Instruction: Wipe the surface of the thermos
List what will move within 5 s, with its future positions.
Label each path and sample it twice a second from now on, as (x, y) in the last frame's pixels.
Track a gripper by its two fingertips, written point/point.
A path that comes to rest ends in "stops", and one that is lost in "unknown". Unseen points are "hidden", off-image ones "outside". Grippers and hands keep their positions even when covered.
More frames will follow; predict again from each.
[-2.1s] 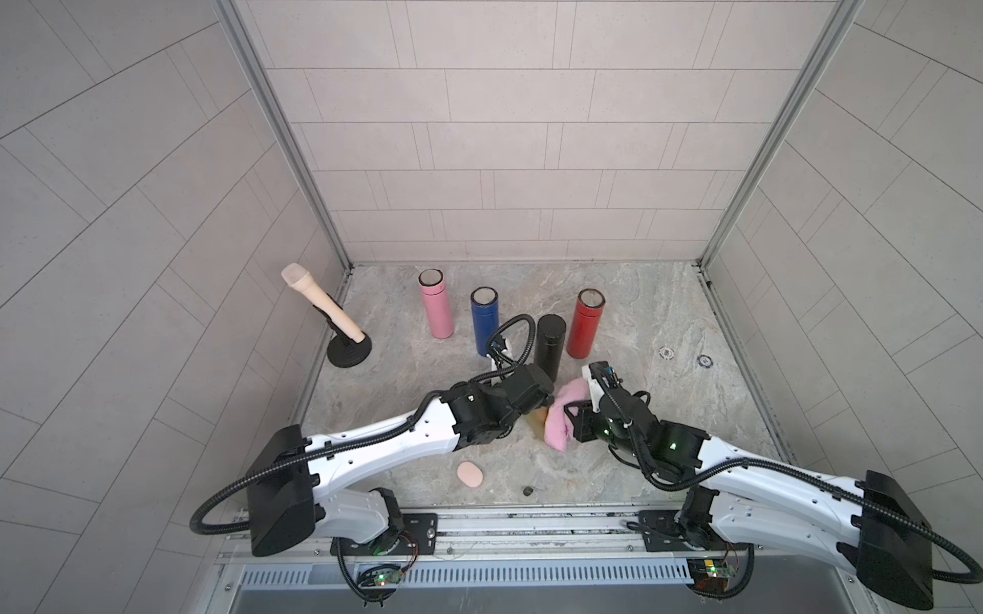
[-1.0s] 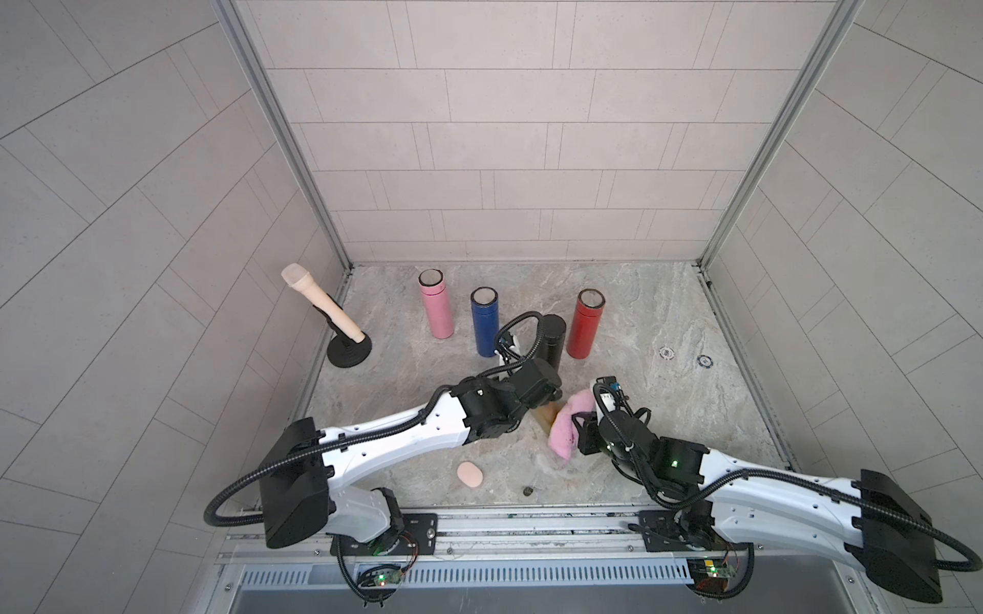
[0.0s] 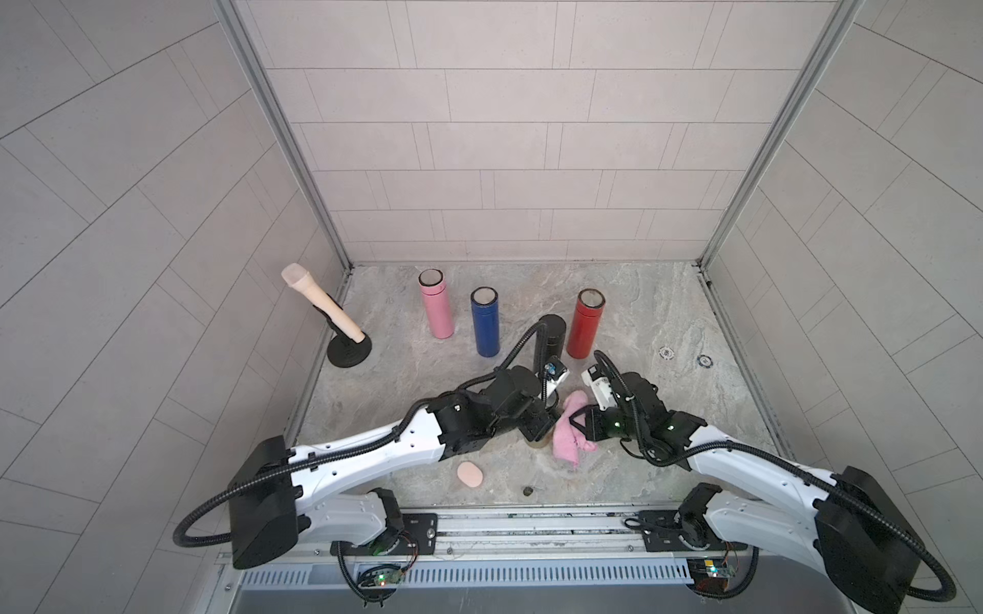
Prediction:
pink cloth: (574, 427) (569, 425) (570, 435) (568, 429) (565, 438) (562, 434) (572, 432) (616, 410) (599, 411) (588, 393) (584, 394)
right gripper: (570, 418)/(574, 425) (563, 414)/(567, 422) (563, 425)/(568, 432) (564, 421)/(569, 429) (562, 430)/(567, 439) (561, 421)/(565, 431) (572, 423)/(577, 432) (617, 401)/(620, 410) (598, 402)/(600, 410) (588, 386)/(589, 396) (582, 386)/(584, 395)

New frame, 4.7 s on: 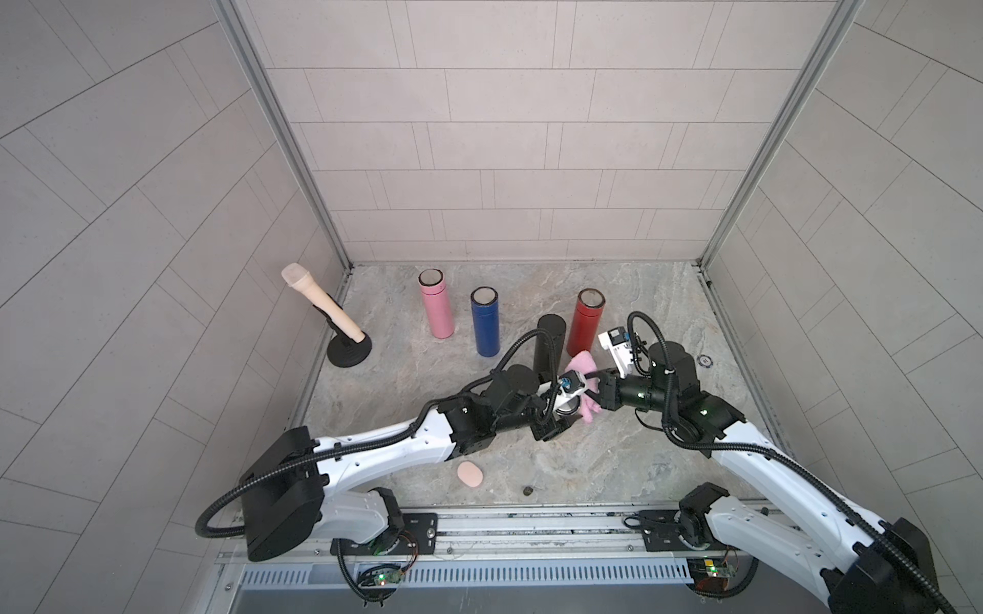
gold thermos: hidden hidden (553, 405) (557, 413) hidden (574, 414) (573, 418) (571, 421) (569, 415) stops
pink cloth: (584, 385) (585, 400) (576, 437) (582, 431) (577, 433) (594, 424) (608, 418) (599, 408) (611, 382) (611, 382) (592, 380)
left gripper: (545, 393)/(564, 418) (545, 386)/(566, 408) (545, 385)/(571, 399) (547, 393)/(573, 403) (555, 394)/(581, 405) (563, 394)/(589, 405) (568, 398)/(590, 416) (572, 401)/(591, 424) (570, 396)/(589, 420) (563, 392)/(584, 416) (561, 391)/(582, 414)
right gripper: (584, 379)/(585, 390) (581, 390)/(584, 398) (571, 427)/(576, 434) (580, 422)/(585, 431) (579, 422)/(584, 431) (596, 415)/(601, 424) (604, 409)/(608, 418) (595, 400)/(598, 410) (610, 375)/(614, 384) (610, 372)/(615, 382) (591, 373)/(594, 382)

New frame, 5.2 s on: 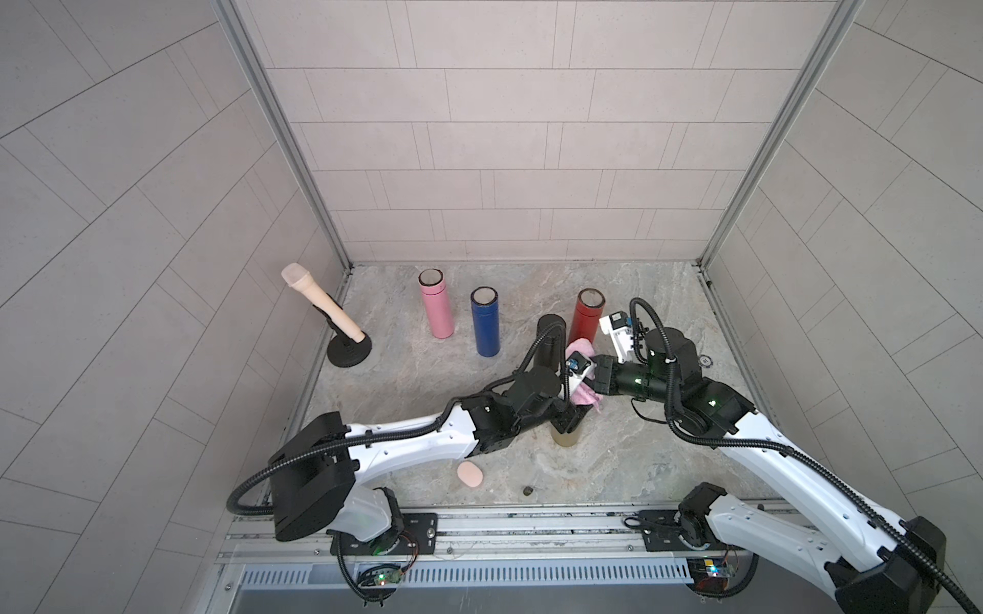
gold thermos: (565, 413) (565, 414) (565, 414) (565, 415) (562, 415) (541, 398) (559, 375) (545, 365) (536, 371) (533, 375) (518, 371)
pink cloth: (582, 375) (599, 394) (597, 373) (604, 380) (604, 380) (604, 421) (585, 421) (593, 408) (580, 402) stops
left gripper: (561, 391)/(582, 413) (561, 393)/(582, 416) (562, 393)/(584, 414) (562, 393)/(583, 414) (558, 392)/(579, 413) (522, 376)/(539, 396) (539, 347)/(544, 378) (525, 338)/(524, 373) (520, 344)/(519, 378) (515, 346)/(512, 380) (498, 342)/(495, 377)
right gripper: (582, 370)/(584, 379) (593, 390)/(597, 398) (594, 367)/(597, 378) (598, 374)/(603, 383) (600, 374)/(604, 383) (611, 413)/(614, 422) (593, 411)/(597, 421) (597, 401)/(602, 410) (584, 393)/(589, 402) stops

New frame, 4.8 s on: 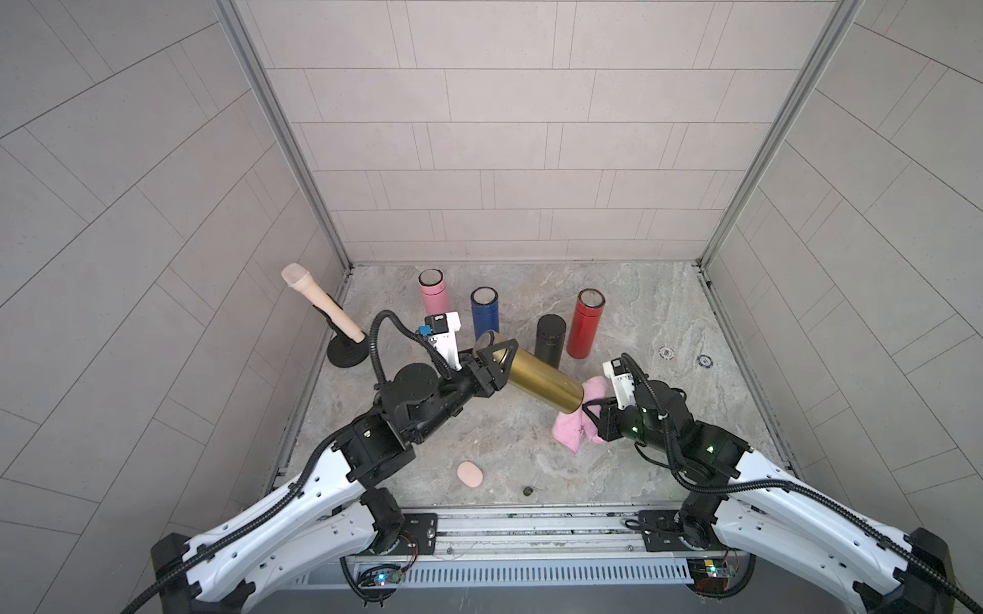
gold thermos: (533, 375) (495, 367) (453, 357) (448, 342) (453, 338) stops
pink cloth: (581, 416) (578, 399) (574, 386) (578, 378) (581, 375) (582, 373) (584, 368) (588, 365) (592, 364) stops
left gripper: (510, 344)/(504, 379) (479, 340)/(481, 373) (437, 339)/(460, 348) (433, 326)/(461, 329) (437, 322)/(465, 325) (440, 323)/(470, 327) (438, 304)/(469, 301) (454, 292)/(484, 288) (478, 295)/(511, 298) (476, 301)/(510, 304) (476, 305)/(510, 308)
right gripper: (582, 404)/(587, 413) (581, 391)/(585, 399) (576, 379)/(580, 387) (580, 371)/(584, 380) (583, 367)/(587, 376) (584, 365)/(588, 375) (586, 361)/(591, 369) (590, 357)/(595, 365) (594, 356)/(598, 365) stops

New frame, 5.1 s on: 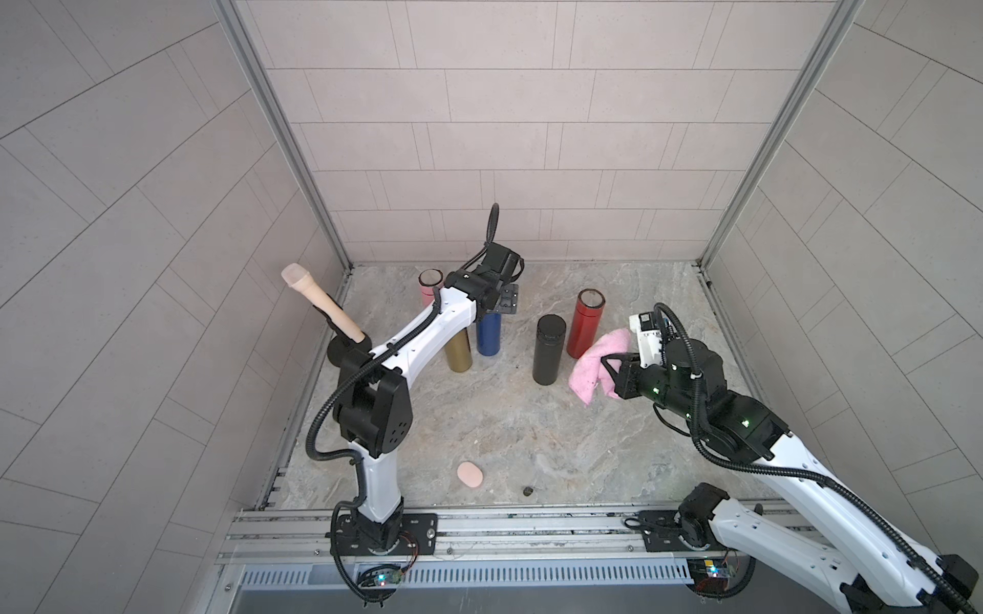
blue thermos: (488, 321) (489, 321) (491, 316) (493, 304) (518, 413) (552, 409) (561, 410) (564, 411) hidden hidden (578, 410)
pink cloth: (599, 365) (600, 365) (605, 367) (617, 370) (604, 419) (598, 427) (593, 427) (588, 425) (587, 427) (585, 430) (588, 437)
left gripper: (476, 305)/(510, 309) (477, 305)/(507, 309) (477, 303)/(504, 302) (475, 296)/(502, 287) (504, 393)/(533, 404) (541, 390)/(568, 402) (551, 391)/(577, 402) (555, 391)/(581, 402) (562, 391)/(588, 402) (569, 391)/(595, 402) (573, 391)/(599, 402)
right gripper: (601, 358)/(605, 365) (601, 358)/(606, 365) (608, 359)/(612, 367) (622, 362)/(627, 371) (607, 410)/(611, 418) (600, 416)/(605, 425) (593, 415)/(597, 425) (585, 413)/(590, 422) (586, 414)/(590, 423) (586, 415)/(591, 424) (589, 423)/(594, 432)

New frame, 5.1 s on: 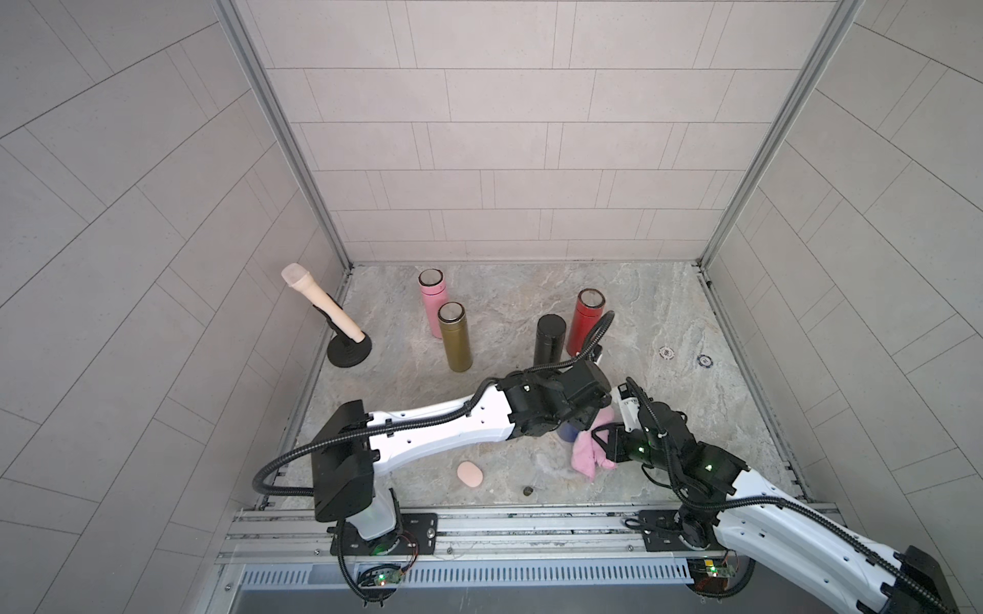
blue thermos: (578, 410) (559, 430) hidden (559, 427) (559, 425) (559, 425) (563, 420) (578, 405) hidden (576, 424) (573, 430)
pink cloth: (593, 442) (590, 419) (588, 405) (594, 434) (597, 427) (597, 423) (598, 424) (599, 434) (598, 428) (603, 433) (607, 416)
left gripper: (571, 391)/(597, 402) (555, 408)/(578, 430) (561, 407)/(581, 430) (558, 405)/(579, 428) (558, 404)/(581, 427) (556, 404)/(578, 427) (557, 401)/(579, 421) (570, 389)/(596, 400) (587, 392)/(612, 405) (578, 397)/(600, 417) (573, 405)/(593, 428)
right gripper: (591, 430)/(596, 439) (581, 404)/(584, 413) (581, 399)/(584, 408) (587, 419)/(591, 428) (591, 413)/(596, 422) (591, 410)/(596, 420) (592, 412)/(597, 421) (596, 422)/(600, 430) (600, 411)/(605, 420) (598, 418)/(603, 427) (601, 401)/(604, 410)

